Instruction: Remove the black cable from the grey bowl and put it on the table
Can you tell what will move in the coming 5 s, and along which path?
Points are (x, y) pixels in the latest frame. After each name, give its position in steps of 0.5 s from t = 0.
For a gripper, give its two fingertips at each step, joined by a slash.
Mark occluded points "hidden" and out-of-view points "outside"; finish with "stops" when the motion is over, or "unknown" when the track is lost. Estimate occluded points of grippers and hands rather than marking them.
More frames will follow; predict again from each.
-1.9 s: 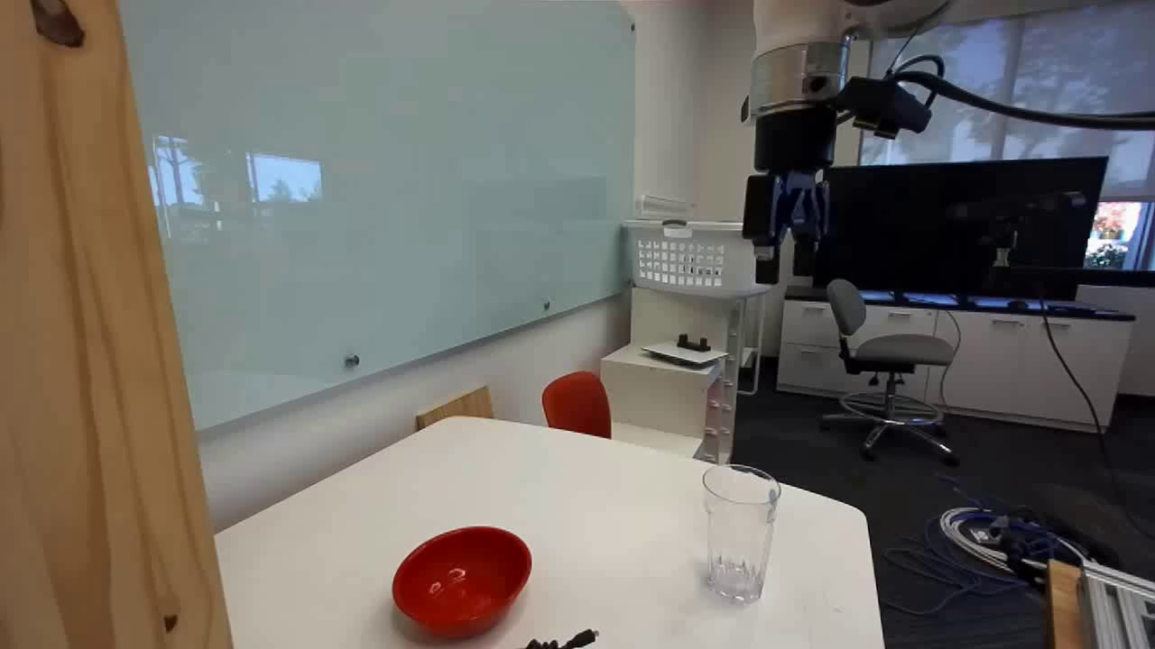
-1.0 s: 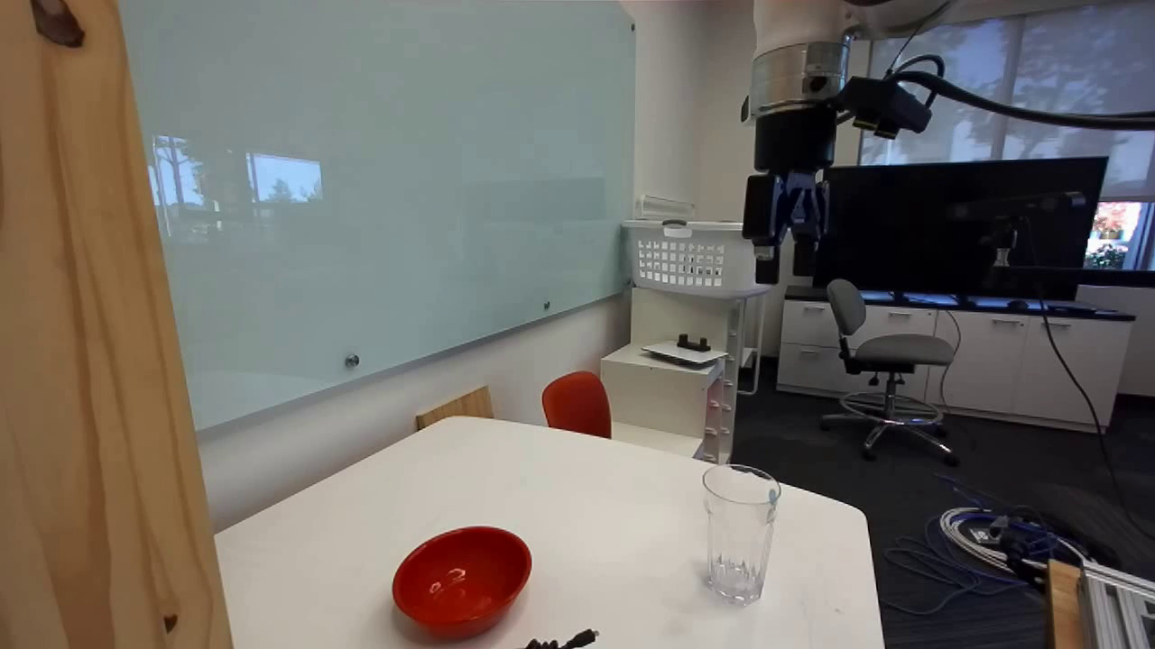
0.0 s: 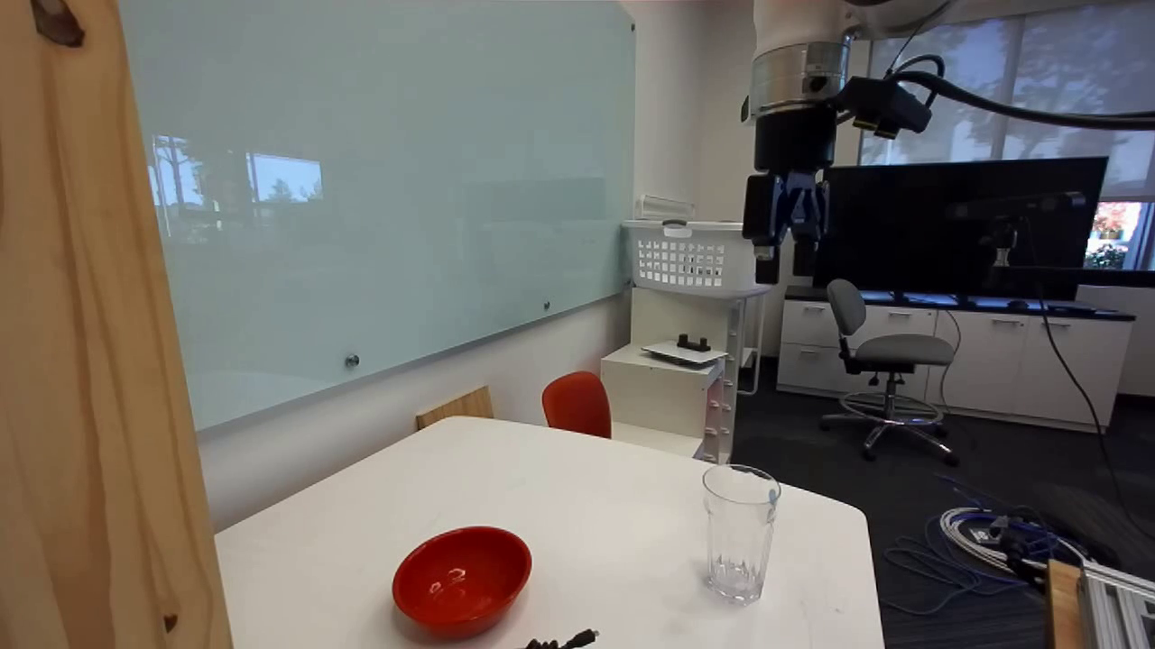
gripper: (802, 275)/(769, 282) (802, 275)/(769, 282) (775, 283)/(741, 290) (700, 328)/(678, 336) (648, 352)/(646, 362) (620, 375)/(646, 386) (588, 394)/(627, 406) (592, 427)/(636, 436) (575, 476)/(621, 487) (524, 497)/(571, 515) (505, 519)/(553, 536)

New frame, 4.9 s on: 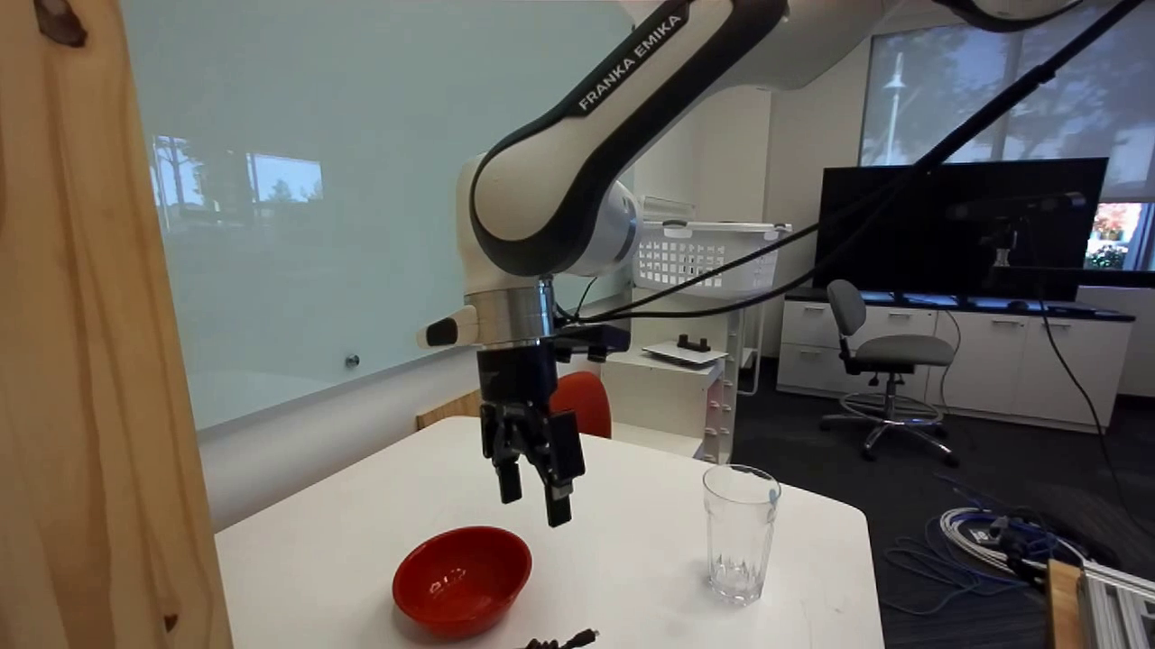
gripper: (514, 502)/(560, 523) (484, 549)/(542, 554) (518, 582)/(585, 570) (587, 621)/(664, 615) (593, 593)/(679, 594) (540, 535)/(612, 553) (560, 545)/(630, 562) (545, 539)/(613, 560) (466, 573)/(529, 619) (467, 609)/outside (463, 616)/outside

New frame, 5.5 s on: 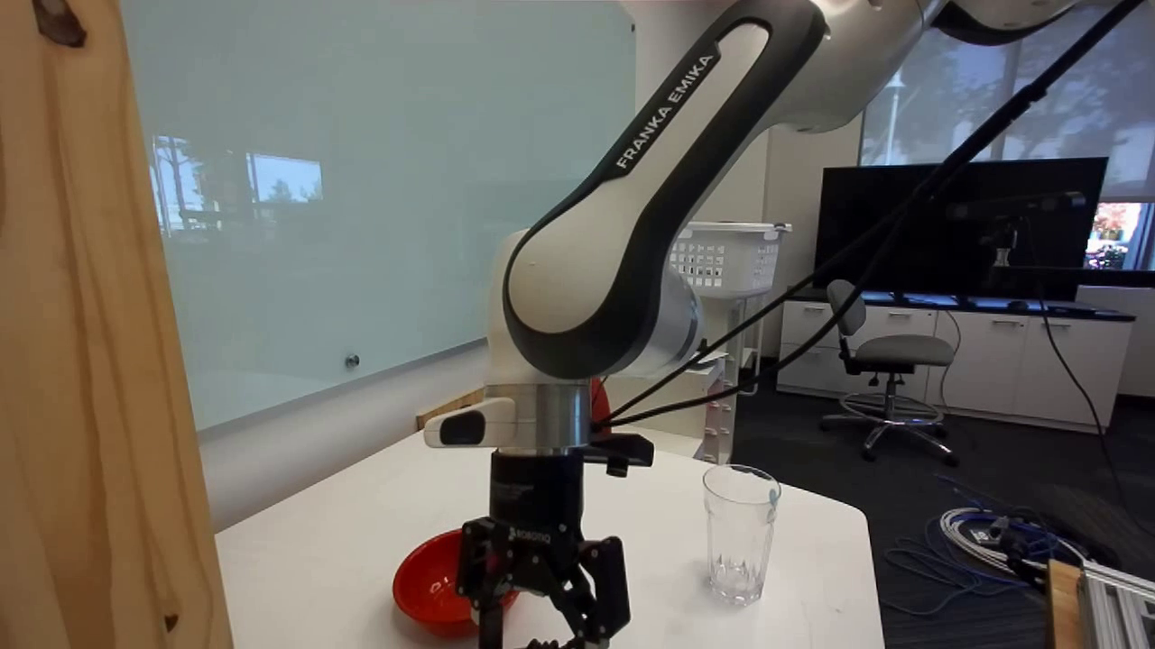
black cable: (523, 647) (523, 647) (523, 647) (523, 647) (536, 647) (538, 647) (513, 647) (483, 647) (421, 625) (408, 556) (447, 510)
gripper: outside (542, 638)/outside (536, 613)/(623, 630) (515, 622)/(604, 647) (538, 647)/outside outside outside (516, 634)/(530, 639) (461, 568)/(473, 575) (453, 506)/(462, 513) (493, 429)/(498, 437)

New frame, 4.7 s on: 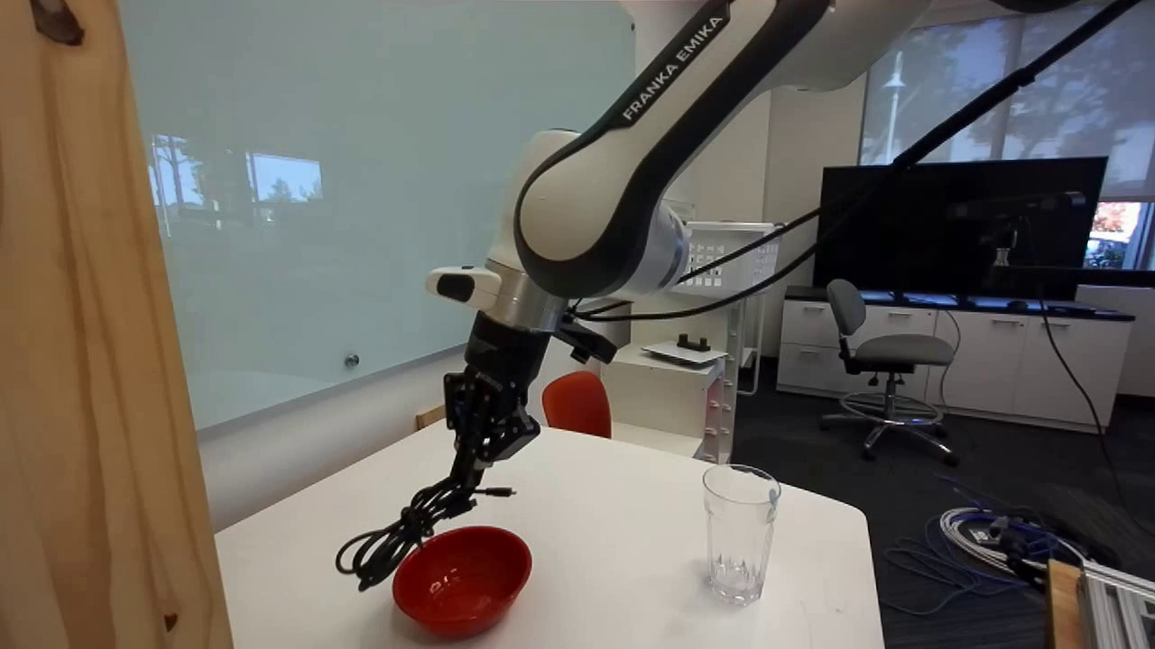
black cable: (412, 528) (465, 501) (518, 474) (556, 495) (591, 516) (614, 536) (637, 556) (652, 577) (652, 597) (657, 621) (661, 629)
gripper: (461, 478)/(469, 486) (513, 424)/(519, 431) (554, 439)/(559, 448) (588, 474)/(593, 483) (627, 480)/(632, 490) (662, 520)/(668, 529) (681, 524)/(687, 533) (687, 540)/(693, 549) (687, 563)/(693, 573) (690, 579)/(699, 594) (677, 556)/(706, 605)

